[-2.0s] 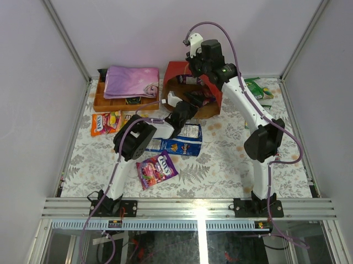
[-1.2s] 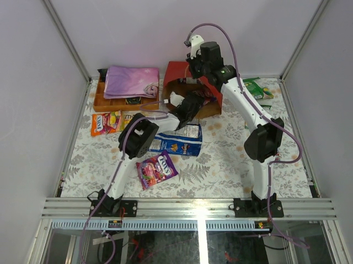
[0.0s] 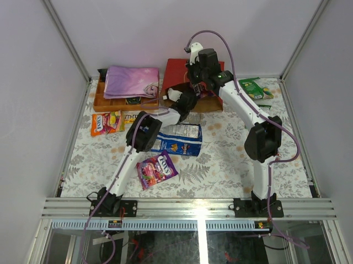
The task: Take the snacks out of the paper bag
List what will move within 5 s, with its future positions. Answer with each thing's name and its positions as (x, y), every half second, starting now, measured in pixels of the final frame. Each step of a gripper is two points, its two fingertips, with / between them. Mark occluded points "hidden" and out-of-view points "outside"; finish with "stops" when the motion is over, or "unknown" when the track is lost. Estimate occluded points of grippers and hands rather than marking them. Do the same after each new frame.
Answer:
purple Fox's candy packet: (203, 90) (197, 96) (188, 96) (177, 85) (145, 103) (133, 130) (128, 144) (136, 142) (119, 154) (111, 153) (106, 147)
robot's left gripper: (191, 96)/(191, 96) (185, 101)/(185, 101) (185, 99)/(185, 99) (176, 81)/(176, 81) (134, 96)/(134, 96) (128, 125)/(128, 125) (120, 143)/(120, 143) (124, 136)/(124, 136) (100, 162)/(100, 162) (93, 161)/(93, 161) (89, 154)/(89, 154)
robot's right gripper: (187, 76)/(187, 76) (187, 74)/(187, 74) (190, 71)/(190, 71) (192, 67)/(192, 67) (189, 68)/(189, 68) (187, 71)/(187, 71) (187, 71)/(187, 71) (187, 72)/(187, 72) (187, 76)/(187, 76) stops

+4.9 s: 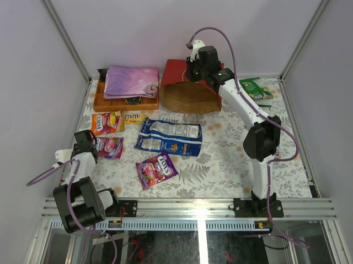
robot's left gripper: (90, 154)/(90, 154) (90, 154)/(90, 154) (91, 155)/(89, 150) (85, 141)/(81, 123) (92, 129)/(101, 111) (171, 125)/(187, 122) (185, 105)/(200, 102) (191, 86)/(206, 81) (186, 99)/(199, 91) (193, 94)/(197, 81) (193, 91)/(193, 77)
robot's right gripper: (186, 75)/(186, 75) (186, 76)/(186, 76) (186, 76)/(186, 76) (187, 76)/(187, 76) (187, 77)/(187, 77) (186, 77)/(186, 77) (187, 68)/(187, 68) (187, 70)/(187, 70) (186, 71)/(186, 71) (188, 73)/(188, 73) (189, 74)/(189, 74)

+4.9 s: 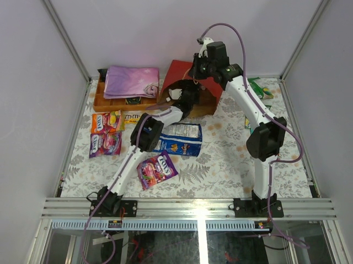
red paper bag: (189, 89) (190, 89) (187, 88) (182, 87) (183, 87) (196, 89) (205, 91) (212, 90) (212, 85) (206, 81) (203, 79)
purple and white snack packet: hidden hidden hidden hidden hidden (190, 86) (189, 83) (183, 80) (159, 79) (130, 81) (151, 87)
robot's left gripper: (193, 92)/(193, 78) (191, 86)/(190, 73) (185, 84)/(185, 73) (176, 77)/(176, 77) (178, 79)/(178, 79) (184, 77)/(184, 77) (181, 83)/(181, 83) (179, 78)/(179, 78) (151, 77)/(151, 77) (117, 81)/(117, 81) (145, 80)/(145, 80)
robot's right gripper: (189, 74)/(189, 74) (187, 75)/(187, 75) (178, 83)/(178, 83) (176, 84)/(176, 84) (176, 84)/(176, 84) (189, 70)/(189, 70) (198, 67)/(198, 67) (208, 54)/(208, 54) (207, 50)/(207, 50) (226, 43)/(226, 43) (227, 68)/(227, 68)

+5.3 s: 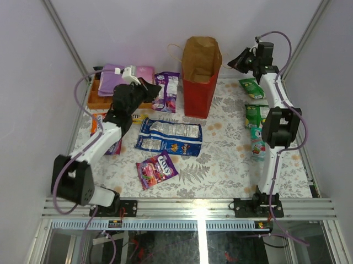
red paper bag: (201, 77) (202, 77) (204, 77) (203, 77) (187, 80) (176, 79) (171, 76) (167, 76) stops
purple and white snack packet: (165, 92) (169, 95) (170, 91) (150, 70) (138, 75) (133, 78) (130, 79) (128, 81) (127, 81) (125, 81) (122, 81)
robot's left gripper: (159, 85)/(159, 85) (166, 80)/(166, 80) (166, 88)/(166, 88) (144, 61)/(144, 61) (130, 67)/(130, 67) (125, 70)/(125, 70) (123, 70)/(123, 70) (122, 72)/(122, 72) (122, 72)/(122, 72) (120, 72)/(120, 72) (116, 74)/(116, 74)
robot's right gripper: (228, 64)/(228, 64) (231, 50)/(243, 57) (221, 60)/(237, 64) (216, 74)/(226, 76) (205, 70)/(205, 70) (197, 71)/(197, 71) (190, 71)/(190, 71) (186, 69)/(186, 69) (183, 67)/(189, 71) (181, 56)/(195, 65) (207, 72)/(216, 78)

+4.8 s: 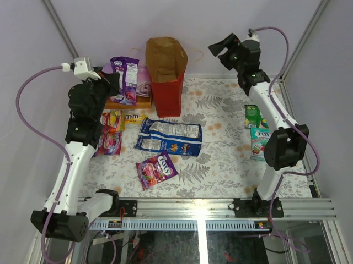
blue Doritos bag: (169, 137) (169, 137) (169, 137) (169, 137) (169, 137) (174, 136) (195, 127) (206, 113) (207, 112) (207, 112) (209, 109)
robot's right gripper: (208, 48)/(217, 56) (204, 107)/(214, 113) (195, 125)/(205, 130) (193, 127)/(200, 131) (194, 133)/(197, 135) (198, 133)/(198, 133) (221, 118)/(221, 118) (223, 94)/(223, 94) (219, 85)/(228, 88) (195, 121)/(195, 121) (202, 117)/(202, 117)

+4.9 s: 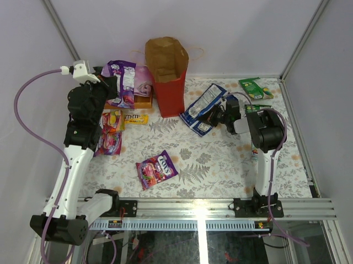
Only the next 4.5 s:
purple and white snack packet: (121, 85) (121, 85) (121, 85) (121, 85) (122, 86) (131, 97) (145, 117) (158, 133) (169, 133) (170, 134)
blue Doritos bag: (207, 110) (216, 106) (216, 107) (213, 109) stops
robot's left gripper: (115, 76)/(115, 76) (115, 76)/(115, 76) (115, 76)/(115, 76) (115, 76)/(115, 76) (115, 76)/(115, 76) (125, 87)/(125, 87) (143, 118)/(143, 118) (152, 124)/(152, 124) (162, 125)/(162, 123) (147, 115)/(155, 104)
robot's right gripper: (198, 119)/(198, 119) (213, 119)/(213, 119) (197, 112)/(197, 112) (197, 125)/(197, 125) (192, 118)/(201, 120) (183, 98)/(190, 98) (174, 97)/(181, 97) (187, 110)/(198, 111) (193, 131)/(203, 133) (179, 154)/(189, 152)

